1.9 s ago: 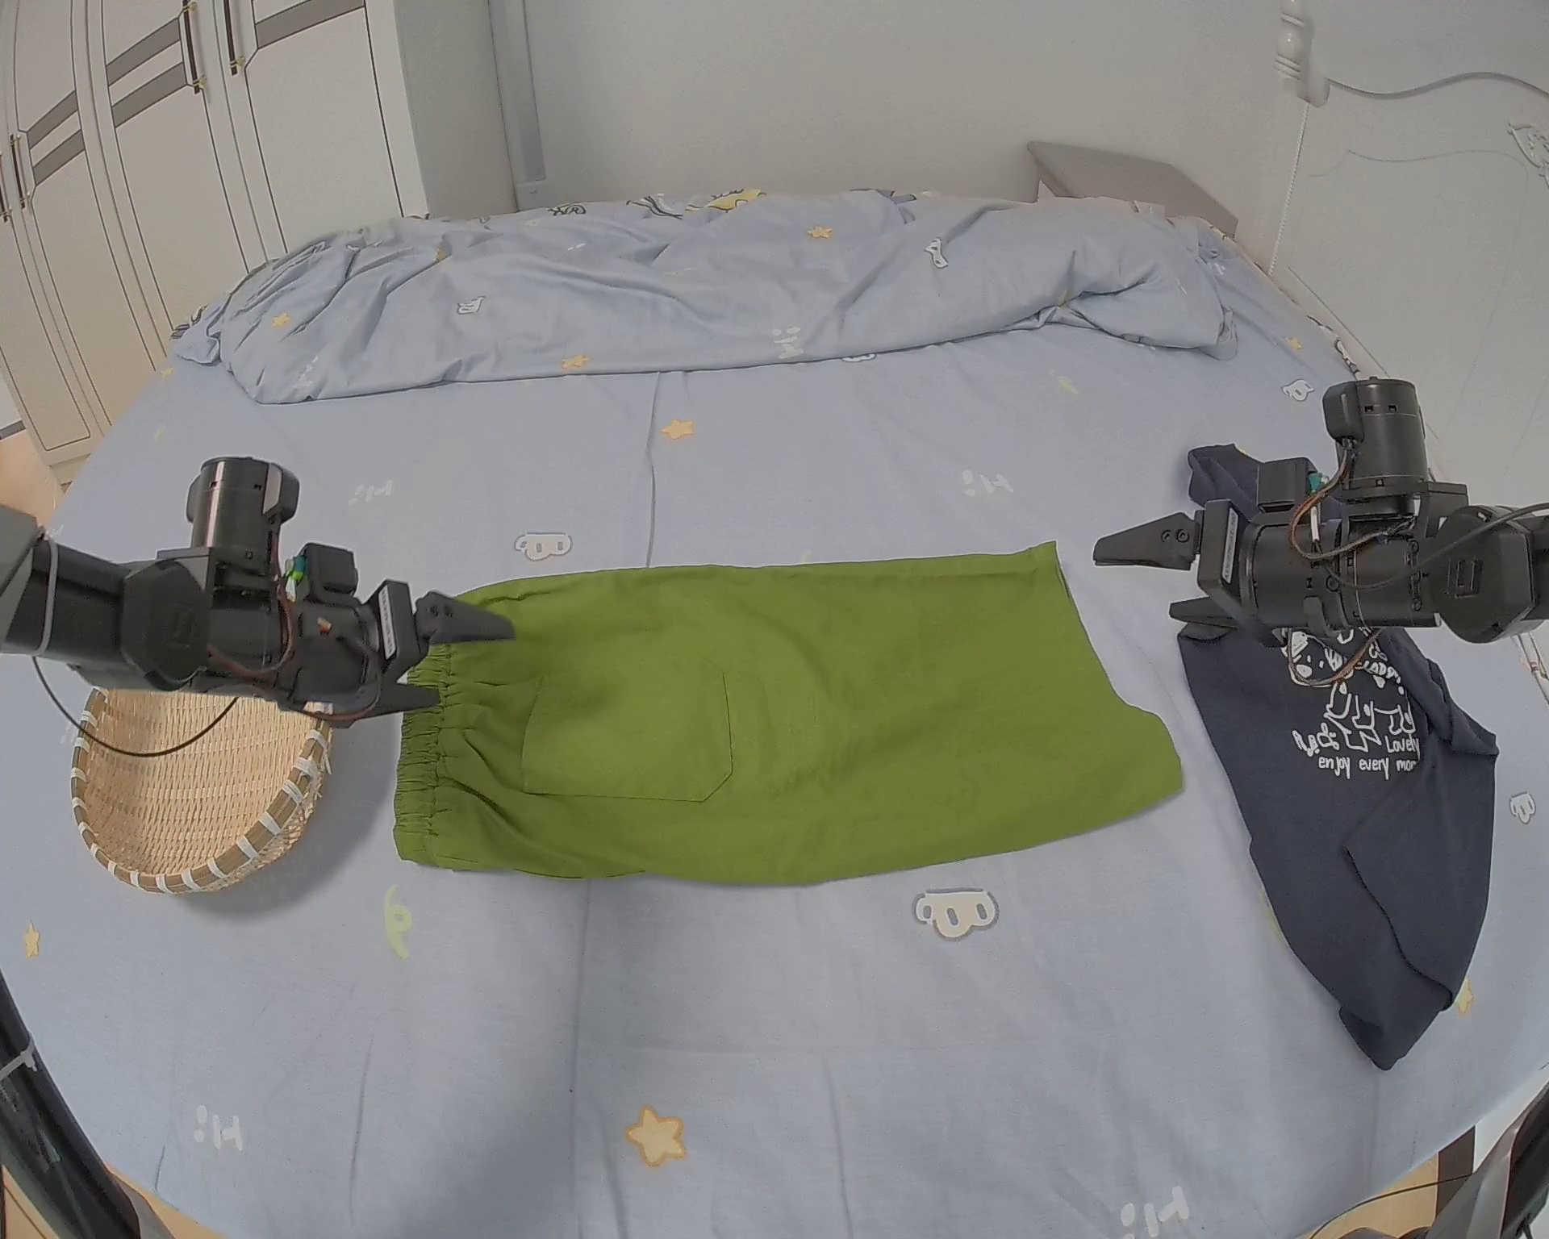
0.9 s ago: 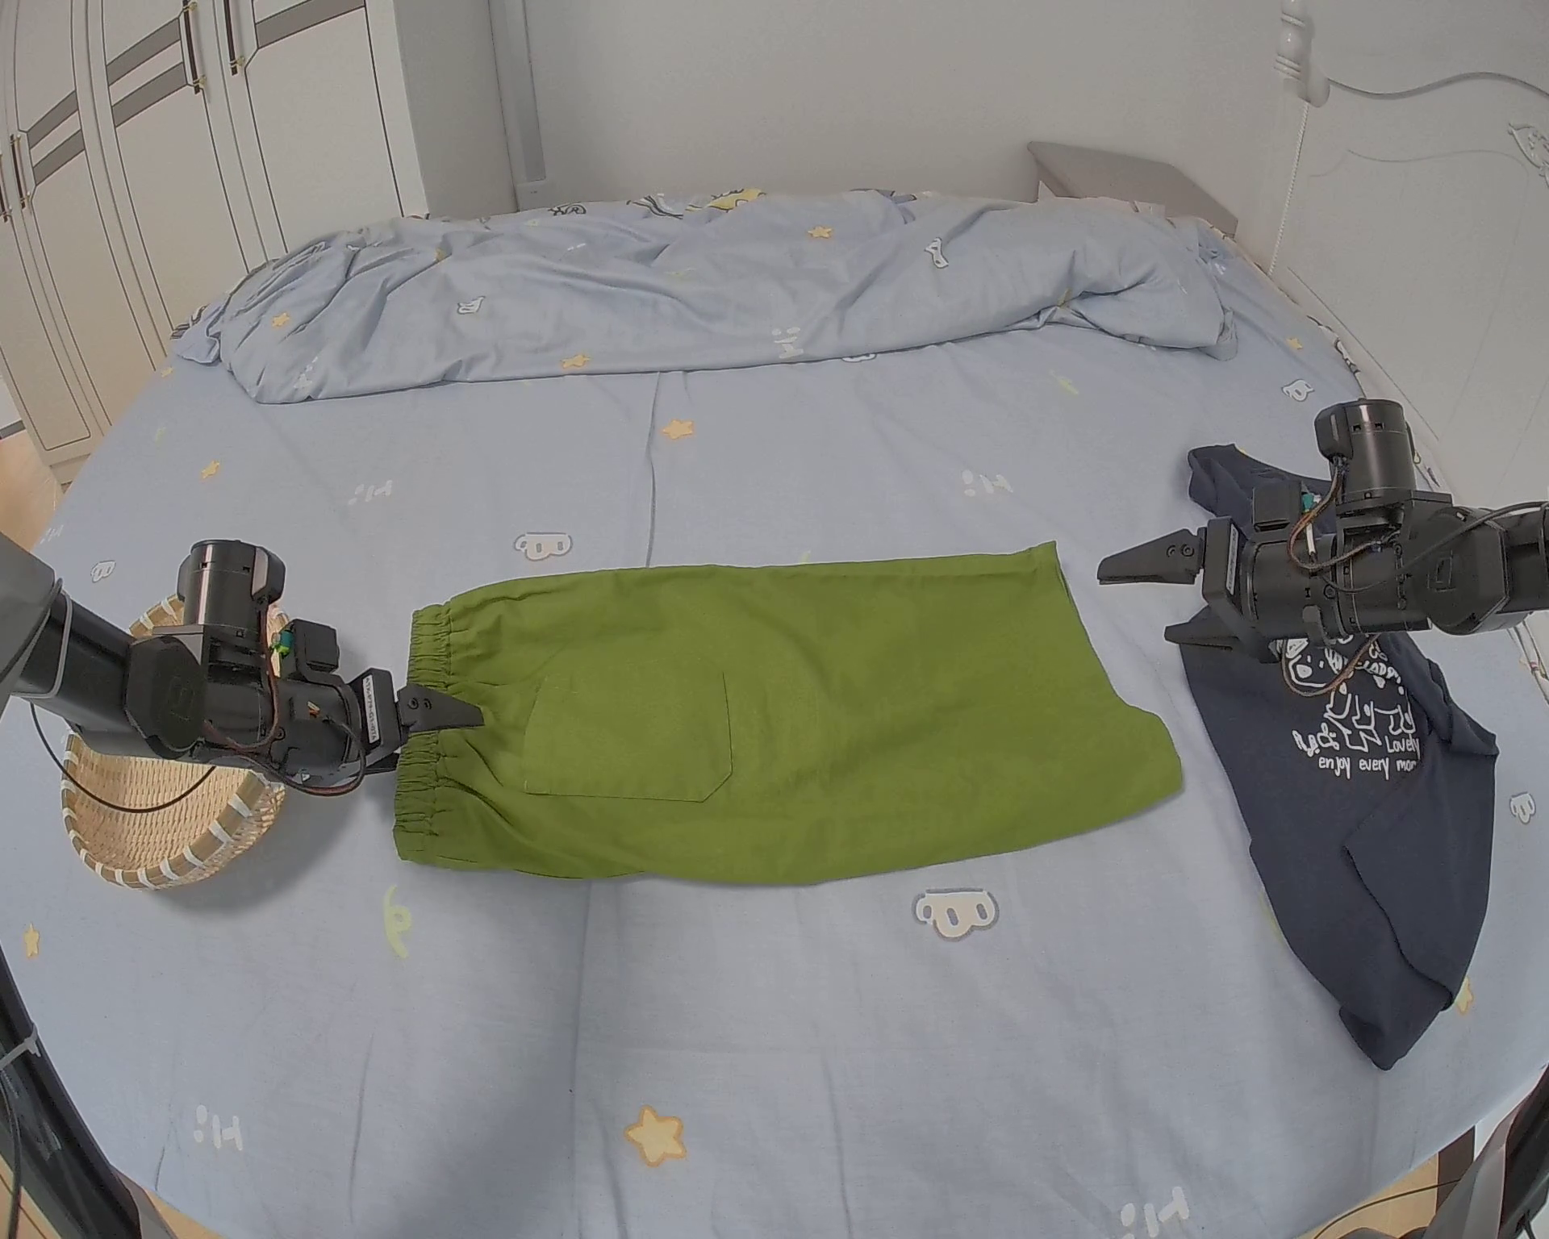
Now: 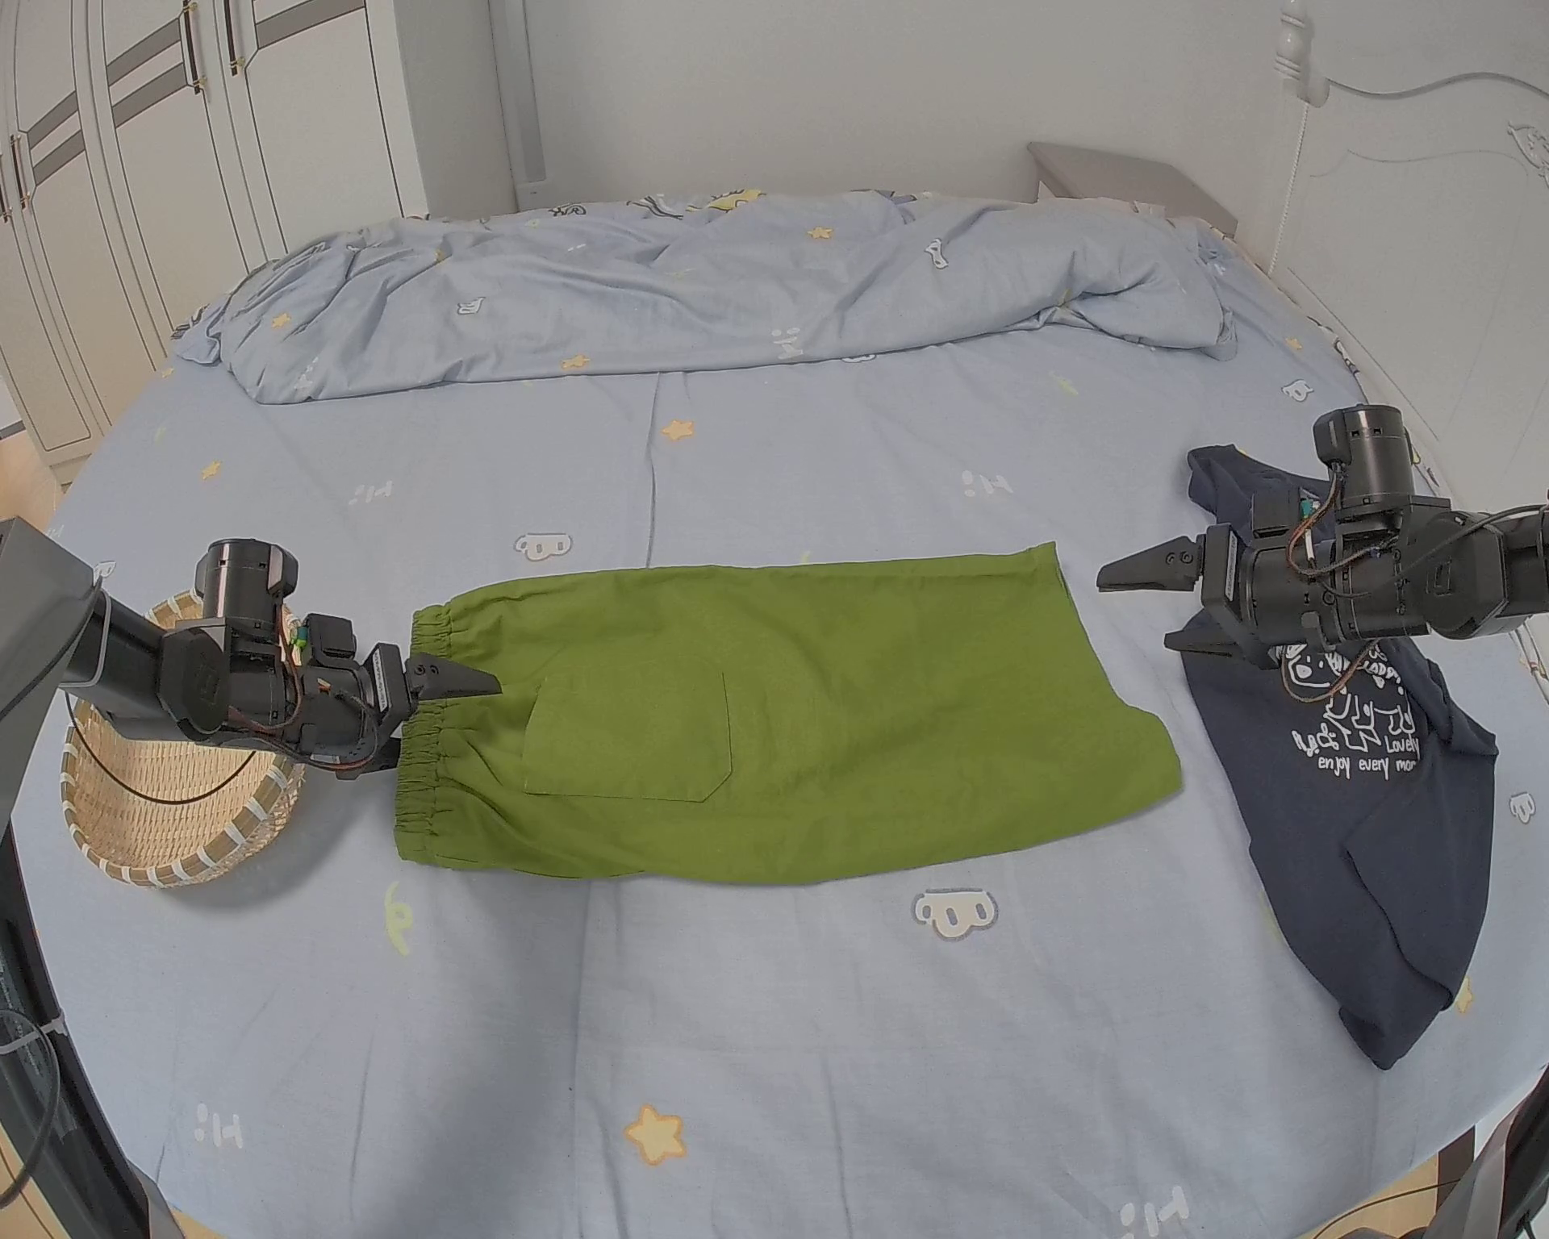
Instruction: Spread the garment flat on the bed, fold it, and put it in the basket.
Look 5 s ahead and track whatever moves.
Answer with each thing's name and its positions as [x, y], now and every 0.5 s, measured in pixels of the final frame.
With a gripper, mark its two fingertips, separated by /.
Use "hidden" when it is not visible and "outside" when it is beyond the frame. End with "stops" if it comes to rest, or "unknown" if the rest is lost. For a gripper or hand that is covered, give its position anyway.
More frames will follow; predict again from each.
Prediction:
green shorts: [770, 719] [767, 716] [764, 714] [761, 712] [768, 746] [778, 789] [794, 898] [791, 1033] [772, 1031] [713, 1016] [661, 997]
robot's left gripper: [440, 742]/[497, 686] [466, 719]/[475, 710] [452, 695]/[462, 685] [452, 689]/[461, 680] [450, 689]/[459, 680] [443, 713]/[452, 703] [415, 872]/[426, 864] [402, 996]/[413, 991] [393, 995]/[404, 992] [298, 905]/[308, 898] [269, 880]/[281, 872]
robot's right gripper: [1103, 582]/[1168, 639] [1104, 591]/[1169, 645] [1087, 704]/[1157, 737] [1062, 739]/[1133, 769] [1100, 758]/[1106, 761] [1123, 752]/[1130, 755] [1188, 922]/[1195, 924] [1211, 1075]/[1218, 1075] [1182, 1062]/[1252, 1061] [1211, 867]/[1273, 897] [1223, 856]/[1284, 888]

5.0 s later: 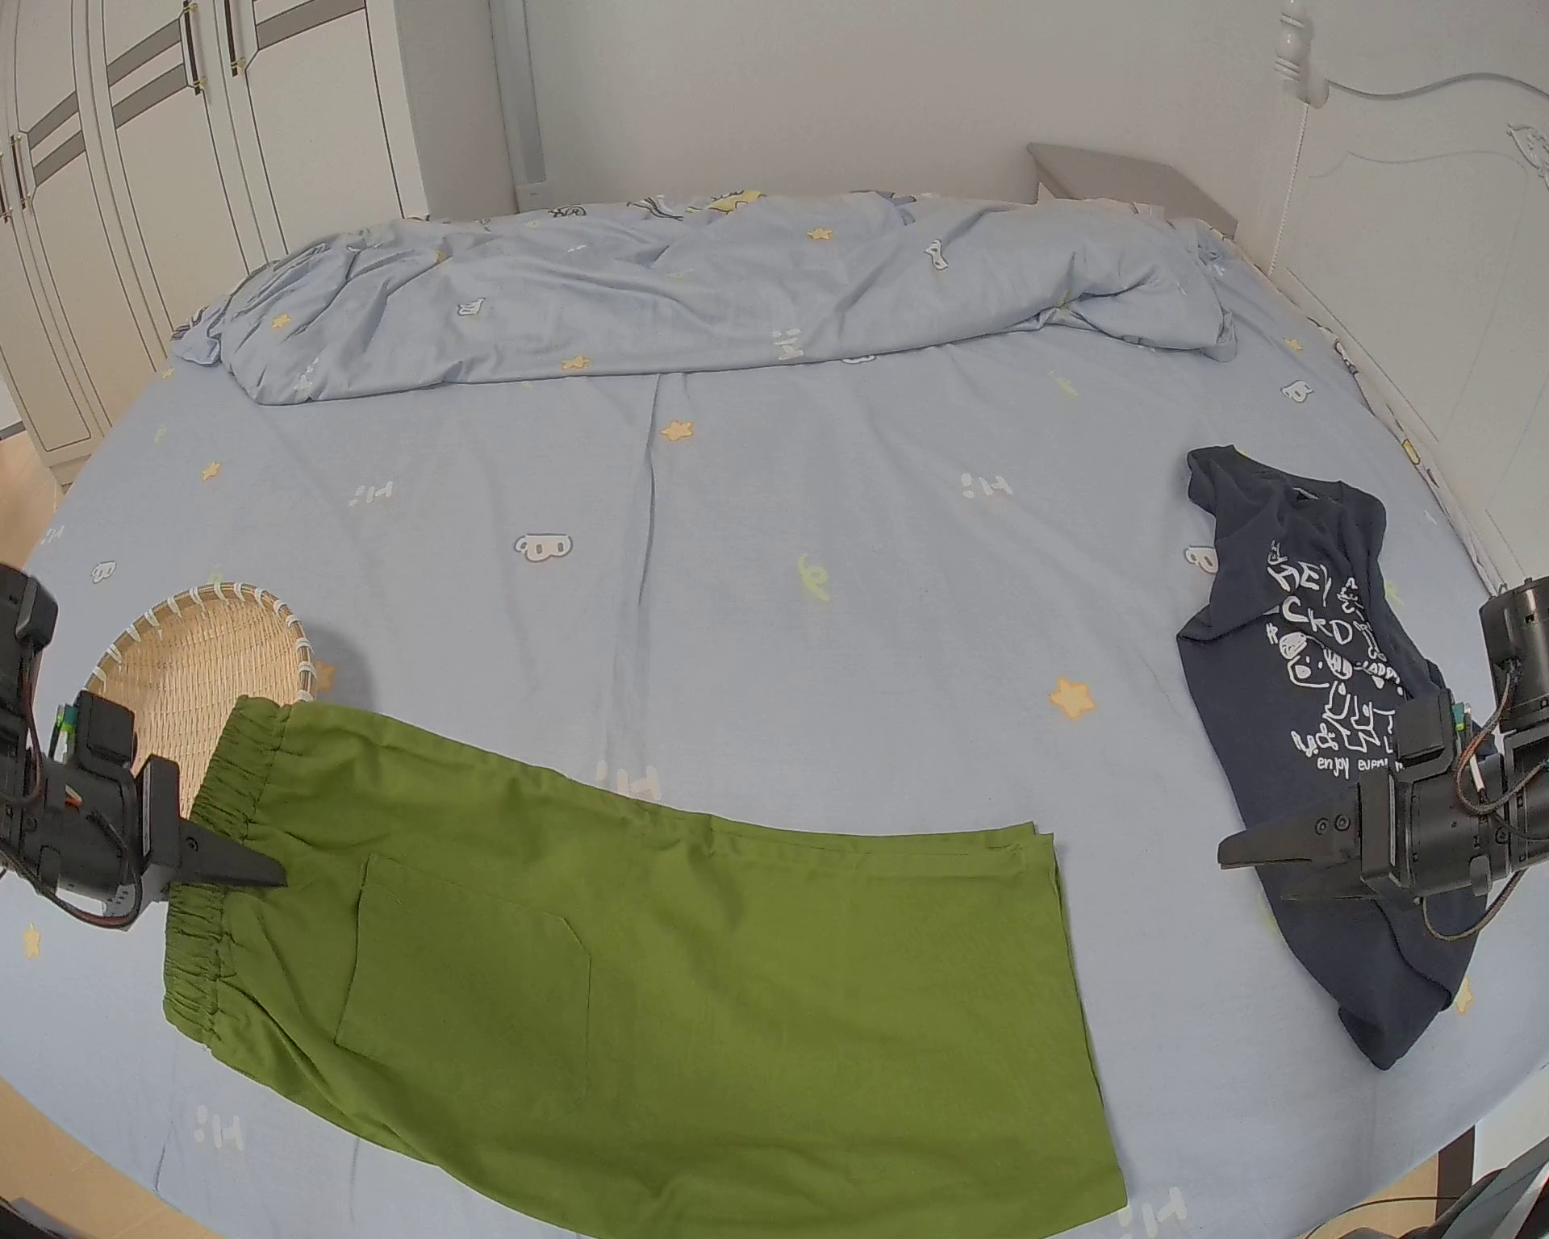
green shorts: [661, 997] [694, 984] [744, 975] [841, 1009] [873, 1022] [888, 1031] stops
robot's left gripper: [269, 880]/[281, 872] [413, 853]/[435, 844] [644, 816]/[673, 799] [886, 838]/[918, 823] [943, 904]/[975, 891] [958, 965]/[1154, 898] [817, 921]/[1010, 838] [632, 931]/[744, 921] [647, 994]/[748, 990] [675, 1021]/[779, 1022] [736, 1051]/[846, 1057]
robot's right gripper: [1223, 856]/[1284, 888] [1229, 852]/[1289, 884] [1232, 851]/[1292, 883] [1240, 842]/[1303, 872] [1246, 834]/[1308, 865] [1251, 831]/[1312, 862] [1252, 830]/[1311, 860] [1129, 924]/[1197, 912] [998, 1102]/[1063, 1061] [1009, 1130]/[1075, 1099] [1019, 1123]/[1080, 1100]

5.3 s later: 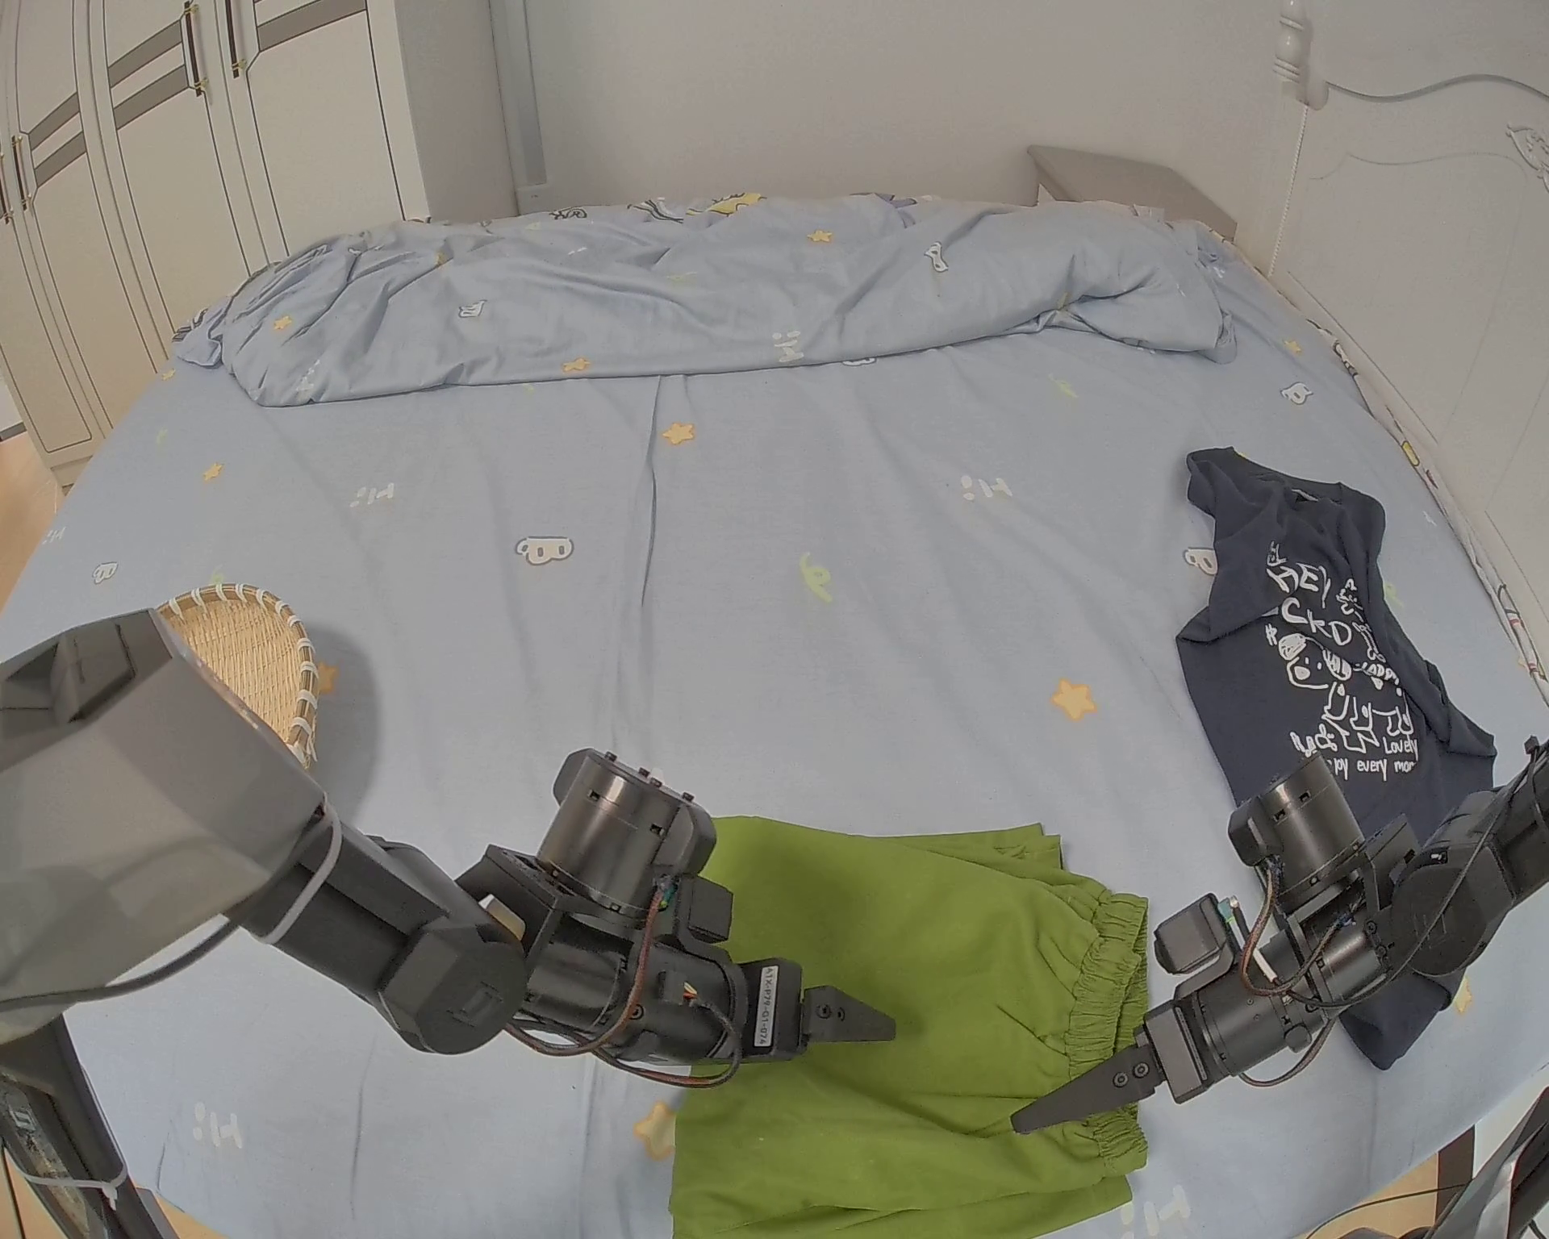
green shorts: [898, 1033] [900, 1031] [786, 962] [671, 892] [557, 823] [544, 818] [474, 732] [387, 663] [338, 684] [327, 737] [313, 736]
woven basket: [189, 733] [189, 733] [203, 735] [218, 736] [232, 738] [300, 752] [324, 759] stops
robot's left gripper: [766, 1031]/[886, 1021] [820, 1033]/[836, 1031] [696, 938]/[711, 934] [524, 790]/[537, 785] [516, 777]/[529, 772] [518, 783]/[533, 782] [470, 711]/[483, 716] [299, 559]/[311, 561] [270, 642]/[278, 640] [244, 750]/[254, 746] [258, 763]/[284, 756]
robot's right gripper: [1020, 1123]/[1080, 1100] [1028, 1094]/[1088, 1073] [1164, 819]/[1206, 856] [1208, 807]/[1246, 849] [1218, 797]/[1254, 840] [1218, 799]/[1254, 841] [1230, 789]/[1263, 830] [1239, 774]/[1270, 815] [1255, 757]/[1282, 797] stops

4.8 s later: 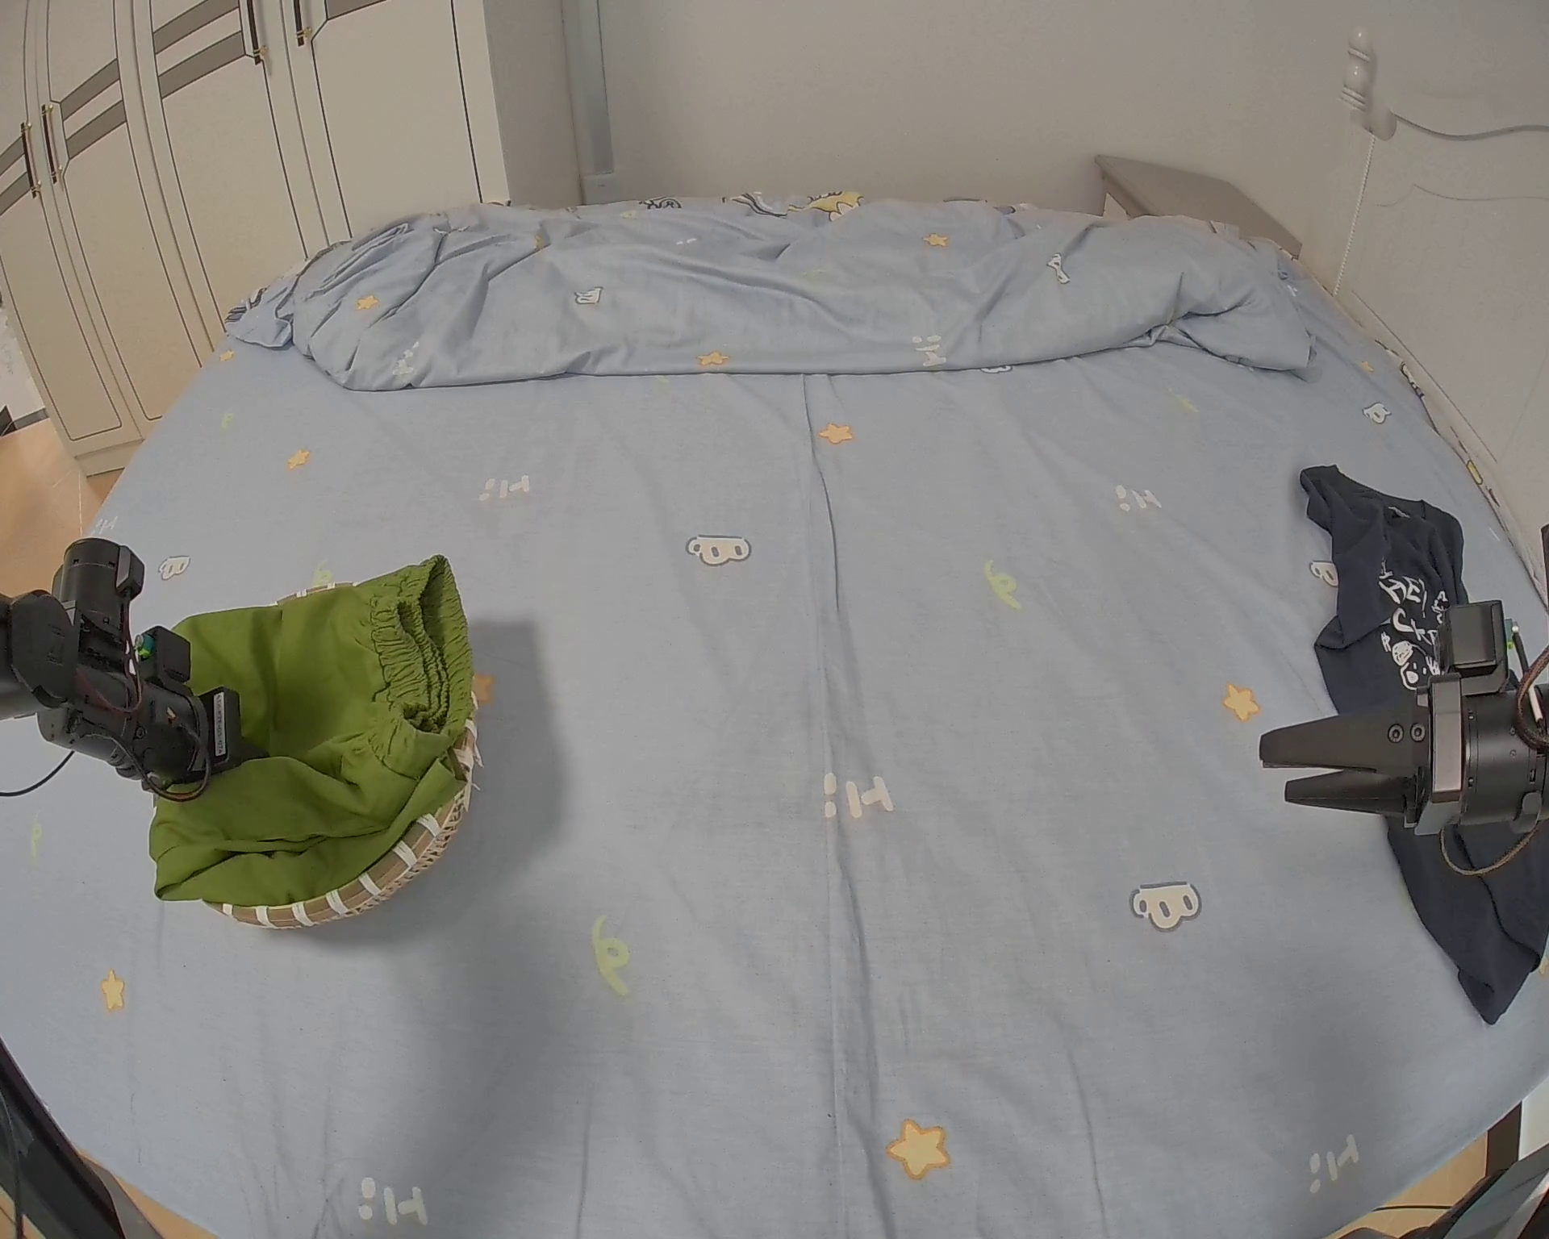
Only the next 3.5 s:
robot's left gripper: [258, 760]/[267, 757] [213, 736]/[296, 714] [141, 707]/[230, 695] [75, 895]/[169, 966] [138, 1112]/[261, 1220] [60, 1039]/[165, 1097] [72, 1041]/[182, 1100] [71, 1040]/[181, 1100]
robot's right gripper: [1264, 753]/[1288, 792] [1266, 751]/[1290, 790] [1308, 755]/[1323, 782] [1479, 887]/[1470, 864] [1478, 1193]/[1489, 1084] [1454, 1076]/[1527, 980] [1435, 1036]/[1519, 980] [1426, 1047]/[1511, 993]

